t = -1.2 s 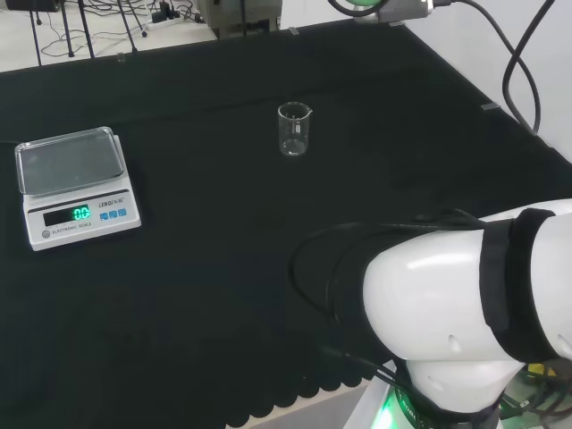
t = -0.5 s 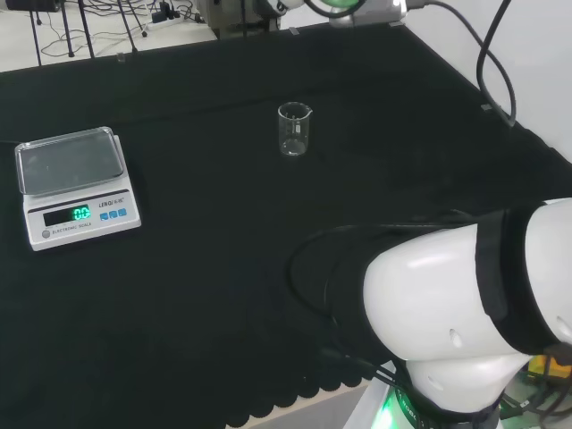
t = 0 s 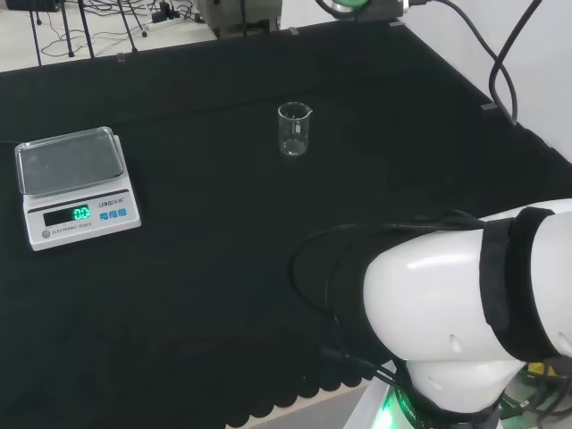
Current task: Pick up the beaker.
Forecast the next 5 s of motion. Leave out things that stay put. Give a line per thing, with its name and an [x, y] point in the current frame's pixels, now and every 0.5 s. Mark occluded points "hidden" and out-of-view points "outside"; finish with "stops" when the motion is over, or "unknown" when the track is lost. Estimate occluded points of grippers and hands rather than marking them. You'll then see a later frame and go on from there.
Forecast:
robot's hand: outside outside [257, 34] [263, 55] [276, 73] [284, 87] [290, 96] [287, 101] [287, 108] [284, 114] [287, 124]

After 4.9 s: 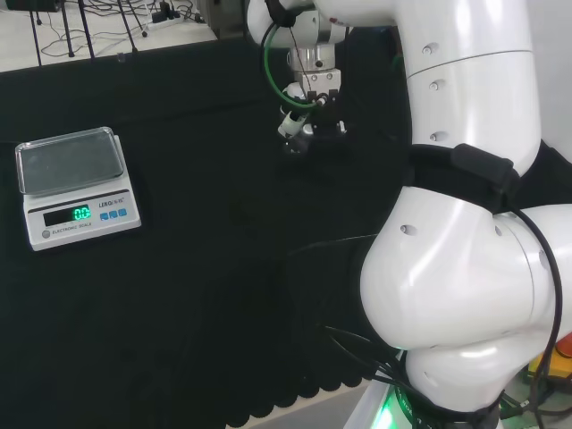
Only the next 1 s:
clear glass beaker: [294, 129] [295, 128] [294, 117]

